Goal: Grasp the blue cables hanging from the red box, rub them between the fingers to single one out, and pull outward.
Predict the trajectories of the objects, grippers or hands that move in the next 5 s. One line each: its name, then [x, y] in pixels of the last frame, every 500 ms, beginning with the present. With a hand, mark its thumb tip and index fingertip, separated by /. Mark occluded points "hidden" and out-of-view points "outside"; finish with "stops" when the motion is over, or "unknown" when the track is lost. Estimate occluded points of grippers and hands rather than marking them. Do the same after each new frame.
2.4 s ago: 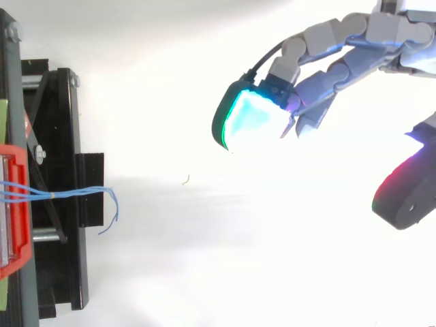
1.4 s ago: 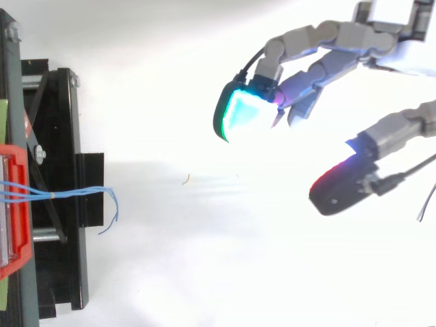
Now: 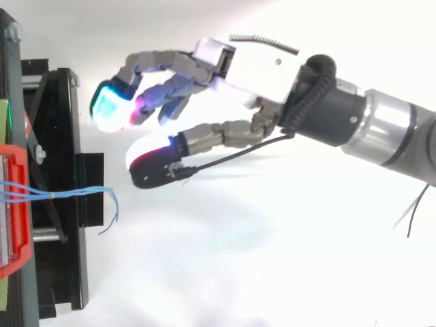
blue cable bundle: [61, 195] [61, 195] [61, 195] [61, 196] [63, 200] [63, 207] [68, 207] [77, 202] [80, 198] [75, 194] [71, 198]
five-fingered robot hand: [129, 166]/[110, 127] [103, 215]/[83, 174] [88, 221]/[73, 183] [75, 225]/[65, 197] [74, 238]/[64, 211] [61, 235]/[56, 224] [77, 231]/[77, 226] [102, 226]/[105, 222] [117, 239]/[115, 219] [88, 238]/[83, 212] [73, 238]/[70, 217]

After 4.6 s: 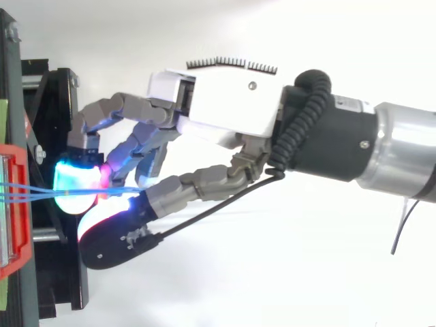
blue cable bundle: [74, 193] [70, 200] [69, 198] [69, 196] [69, 198] [69, 201] [70, 201] [69, 200] [70, 200] [71, 204] [73, 205]
five-fingered robot hand: [80, 237]/[74, 210] [71, 238]/[69, 219] [46, 223]/[52, 221] [43, 213]/[52, 218] [45, 215]/[51, 219] [52, 223]/[50, 220] [54, 235]/[49, 220] [46, 225]/[49, 220] [47, 218]/[55, 221] [65, 231]/[70, 227] [76, 238]/[78, 228]

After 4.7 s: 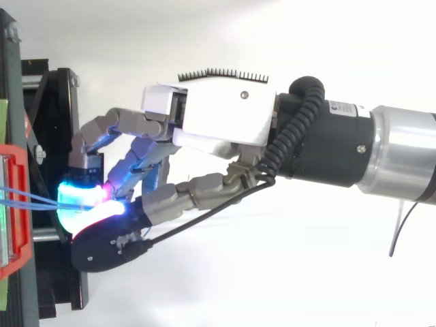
blue cable bundle: [72, 207] [74, 204] [75, 202] stops
five-fingered robot hand: [74, 238]/[78, 230] [78, 239]/[77, 227] [82, 240]/[77, 223] [87, 240]/[77, 219] [87, 242]/[79, 220] [88, 243]/[81, 221] [67, 218]/[81, 221] [63, 216]/[81, 221] [84, 237]/[79, 221] [67, 228]/[78, 220] [65, 224]/[79, 219]

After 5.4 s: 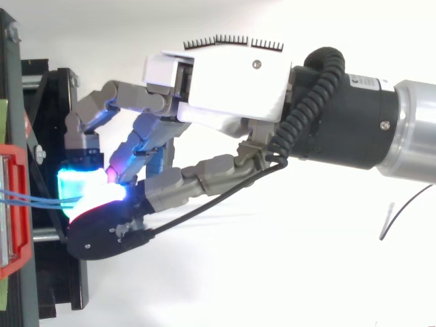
five-fingered robot hand: [69, 224]/[80, 219] [100, 251]/[78, 220] [62, 228]/[78, 219] [76, 233]/[79, 219] [89, 238]/[79, 218] [76, 239]/[80, 217] [71, 229]/[80, 216] [93, 236]/[79, 217] [78, 246]/[76, 218] [66, 236]/[76, 217] [74, 231]/[76, 216]

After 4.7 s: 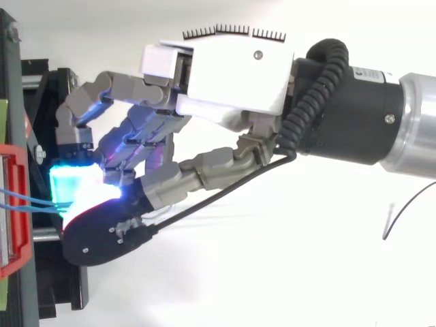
blue cable bundle: [80, 206] [80, 207] [80, 207] [81, 207] [84, 203] [87, 200] [84, 201] [80, 202] stops
five-fingered robot hand: [64, 228]/[76, 217] [81, 233]/[76, 216] [87, 235]/[77, 216] [75, 232]/[78, 216] [69, 225]/[78, 214] [65, 217]/[78, 211] [78, 226]/[78, 211] [91, 234]/[78, 212] [83, 233]/[79, 213] [70, 225]/[79, 213] [77, 227]/[78, 211]

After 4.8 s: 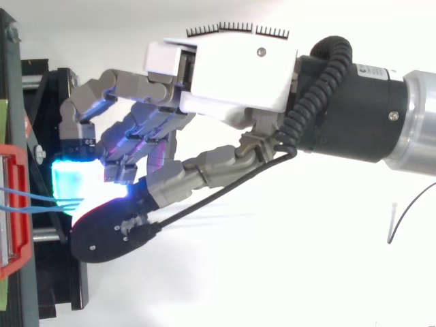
five-fingered robot hand: [73, 226]/[79, 213] [83, 229]/[77, 210] [90, 230]/[75, 207] [77, 223]/[77, 207] [83, 226]/[78, 207] [81, 224]/[78, 207] [76, 221]/[79, 206] [71, 218]/[80, 206] [84, 227]/[81, 207] [79, 229]/[81, 207] [74, 224]/[81, 207]

